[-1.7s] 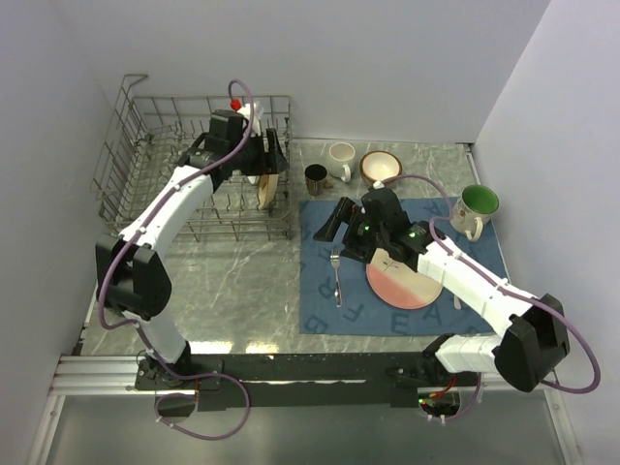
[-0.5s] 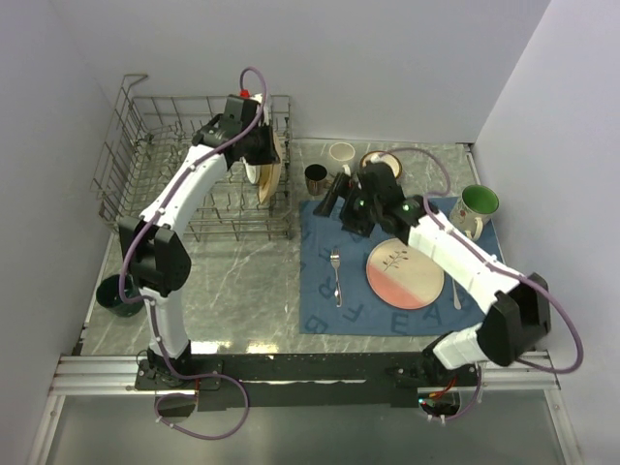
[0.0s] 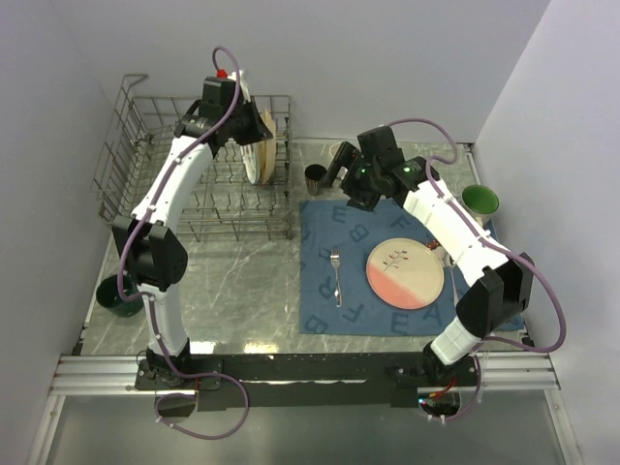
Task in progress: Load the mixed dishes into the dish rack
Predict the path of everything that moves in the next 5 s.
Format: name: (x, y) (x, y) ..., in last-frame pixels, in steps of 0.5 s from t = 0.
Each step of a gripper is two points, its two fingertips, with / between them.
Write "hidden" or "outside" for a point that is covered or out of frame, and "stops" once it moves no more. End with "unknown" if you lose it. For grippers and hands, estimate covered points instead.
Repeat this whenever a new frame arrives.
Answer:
beige plate: (268, 147) (267, 141) (266, 135) (273, 129) (281, 125) (278, 123) (272, 127) (269, 139) (269, 144) (268, 154) (268, 150)
robot's left gripper: (271, 135)/(271, 135) (270, 126)/(270, 126) (270, 121)/(270, 121) (271, 111)/(271, 111) (281, 112)/(281, 112) (279, 108)/(279, 108) (271, 107)/(271, 107) (270, 124)/(270, 124) (270, 126)/(270, 126) (267, 138)/(267, 138) (266, 127)/(266, 127)
robot's right gripper: (320, 184)/(348, 202) (331, 188)/(359, 205) (335, 189)/(362, 207) (338, 187)/(364, 206) (338, 187)/(363, 206) (336, 190)/(361, 208) (335, 192)/(360, 211) stops

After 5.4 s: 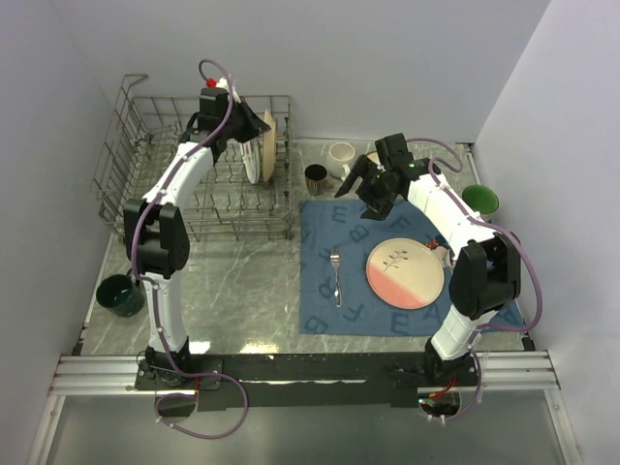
robot's left gripper: (268, 127)/(268, 127) (260, 123)/(275, 116) (260, 118)/(275, 110) (246, 106)/(262, 99) (243, 128)/(259, 121) (251, 136)/(257, 133) (256, 136)/(256, 136) (255, 141)/(256, 141) (255, 143)/(256, 143) (251, 165)/(263, 162) (242, 159)/(267, 154)

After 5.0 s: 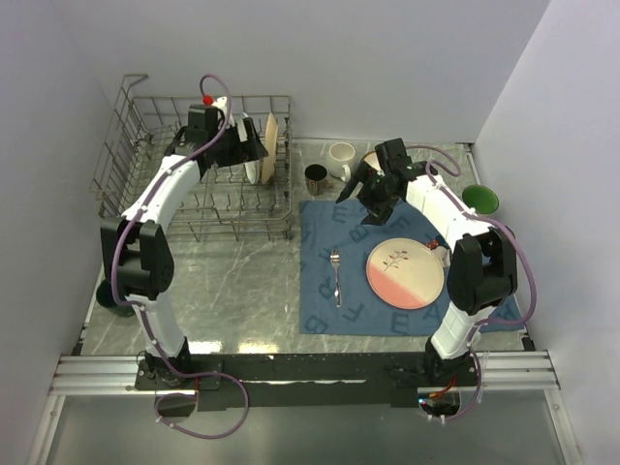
white plate: (250, 149) (250, 149) (250, 149) (250, 149) (250, 152) (250, 151) (249, 146) (252, 130) (258, 128) (254, 135) (257, 141)
robot's left gripper: (241, 159)/(268, 153) (240, 127)/(262, 120) (247, 136)/(258, 132) (256, 133)/(256, 133) (255, 137)/(255, 137) (254, 134)/(254, 134) (252, 128)/(252, 128) (256, 108)/(256, 108) (260, 109)/(260, 109) (256, 118)/(256, 118) (259, 122)/(259, 122)

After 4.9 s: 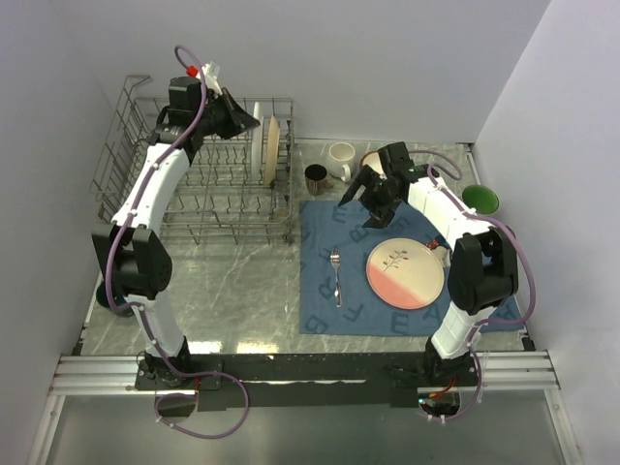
robot's left gripper: (259, 122)/(259, 122) (258, 127)/(258, 127) (257, 125)/(257, 125) (255, 129)/(255, 129) (254, 140)/(254, 140) (249, 152)/(262, 146) (242, 144)/(263, 135) (237, 108)/(260, 104) (311, 146)/(332, 150) (330, 172)/(351, 176) (328, 179)/(349, 183)
robot's right gripper: (341, 205)/(364, 225) (341, 205)/(364, 225) (341, 205)/(364, 225) (342, 205)/(365, 225) (342, 205)/(365, 224) (342, 204)/(365, 224) (344, 202)/(367, 222) (370, 173)/(392, 195) (399, 169)/(421, 187) (402, 161)/(414, 168) (392, 164)/(402, 170)

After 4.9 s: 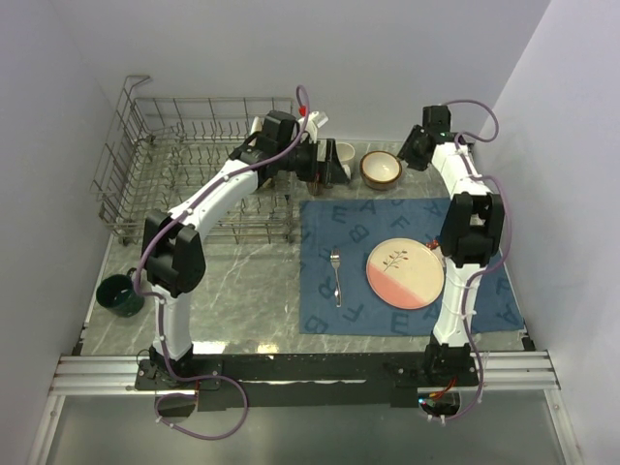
robot's right gripper: (397, 160)/(408, 166) (390, 168)/(398, 172) (398, 165)/(407, 169) (396, 168)/(405, 172) (394, 164)/(403, 168) (390, 168)/(403, 174) (380, 176)/(394, 183) (382, 167)/(394, 174) (378, 157)/(391, 165) (368, 167)/(380, 174) (373, 169)/(374, 170)

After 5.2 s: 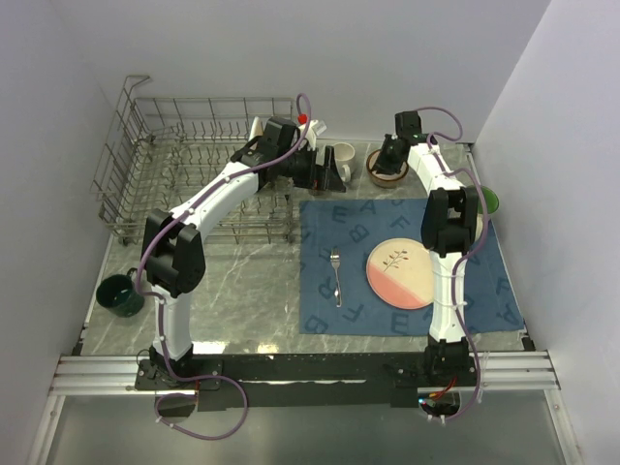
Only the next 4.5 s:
robot's left gripper: (324, 187)/(345, 190) (325, 186)/(347, 188) (342, 179)/(363, 179) (347, 182)/(367, 182) (345, 189)/(365, 189) (343, 190)/(364, 190) stops
robot's right gripper: (373, 170)/(377, 172) (375, 175)/(384, 179) (378, 173)/(386, 177) (385, 156)/(395, 161) (369, 159)/(386, 165) (371, 166)/(380, 169) (370, 169)/(376, 171) (374, 166)/(374, 166) (379, 160)/(379, 160) (383, 157)/(383, 157)

